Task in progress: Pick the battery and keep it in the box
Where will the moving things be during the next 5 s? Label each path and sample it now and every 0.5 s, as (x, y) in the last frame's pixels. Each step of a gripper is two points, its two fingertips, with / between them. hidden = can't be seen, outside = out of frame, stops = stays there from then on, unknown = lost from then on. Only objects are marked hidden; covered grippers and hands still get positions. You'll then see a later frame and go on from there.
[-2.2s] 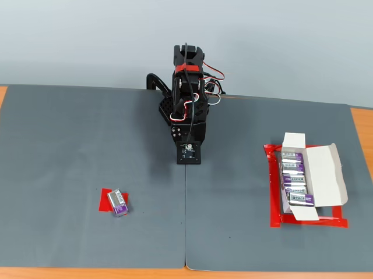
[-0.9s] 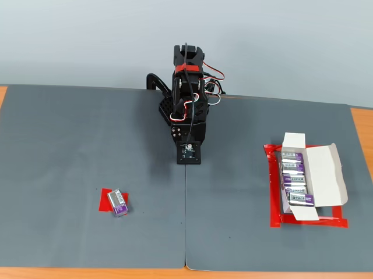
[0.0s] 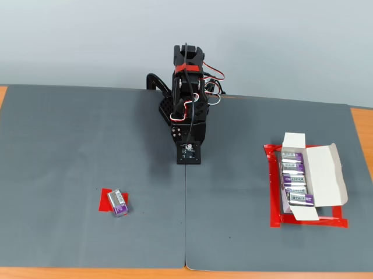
gripper: (186, 163)/(186, 163) (185, 162)/(185, 162) (178, 165)/(178, 165) (147, 166)/(147, 166) (117, 182)/(117, 182) (126, 190)/(118, 191) (132, 194)/(111, 196) (129, 200)/(108, 202) (123, 200)/(102, 201) (121, 200)/(100, 201) (127, 203)/(107, 206)

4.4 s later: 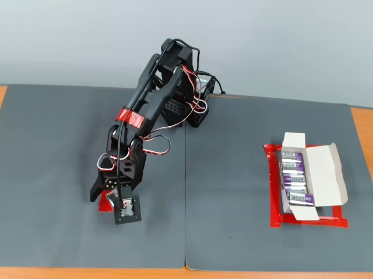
purple and silver 9V battery: (118, 203) (118, 203) (118, 203) (120, 202) (122, 202) (122, 202) (126, 202) (160, 199) (227, 189) (276, 171) (294, 162)
gripper: (121, 200)/(100, 201) (126, 203)/(105, 205) (128, 204)/(108, 207) (128, 204)/(108, 208) (129, 204)/(115, 207) (129, 204)/(121, 205) (132, 207)/(123, 208) (165, 206)/(156, 207) (228, 197)/(220, 200) (287, 173)/(283, 178) (305, 161)/(304, 167)

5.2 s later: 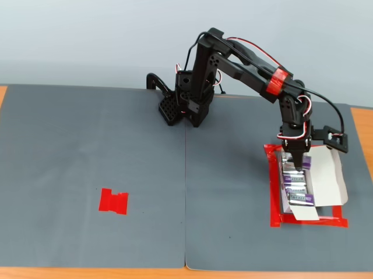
purple and silver 9V battery: (297, 162) (297, 166) (299, 168) (295, 177) stops
gripper: (303, 162)/(302, 168) (302, 165)/(301, 171) (304, 168)/(303, 174) (304, 168)/(303, 180) (311, 163)/(311, 164) (304, 147)/(304, 148) (251, 138)/(251, 138) (203, 139)/(202, 139) (185, 165)/(185, 165) (184, 167)/(183, 167) (185, 163)/(184, 163)

